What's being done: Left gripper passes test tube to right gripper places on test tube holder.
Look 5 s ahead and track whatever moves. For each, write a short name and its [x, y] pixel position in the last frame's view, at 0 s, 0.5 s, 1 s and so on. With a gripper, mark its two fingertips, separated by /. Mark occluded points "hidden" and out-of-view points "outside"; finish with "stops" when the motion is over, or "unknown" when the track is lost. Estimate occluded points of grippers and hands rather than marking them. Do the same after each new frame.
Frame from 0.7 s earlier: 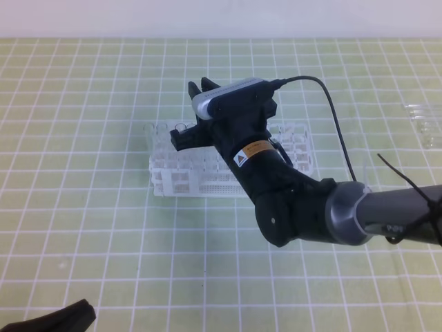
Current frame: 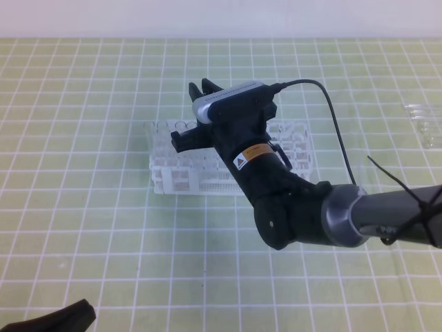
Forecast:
clear glass test tube: [207, 124] [207, 124] [206, 124] [207, 125] [208, 126] [210, 136] [211, 150] stops
left gripper: [85, 300]/[93, 308] [85, 300]/[93, 308] [85, 300]/[93, 308] [85, 300]/[93, 308] [85, 300]/[93, 308] [85, 300]/[93, 308] [85, 300]/[93, 308] [87, 310]/[94, 317] [90, 326]/[95, 331] [90, 330]/[93, 331] [90, 330]/[93, 331]
right gripper: [192, 84]/[204, 80] [192, 84]/[204, 80] [190, 85]/[203, 80] [191, 87]/[206, 82] [193, 89]/[210, 83] [192, 90]/[212, 83] [192, 82]/[216, 73] [215, 62]/[235, 54] [270, 63]/[280, 56] [336, 104]/[347, 95] outside

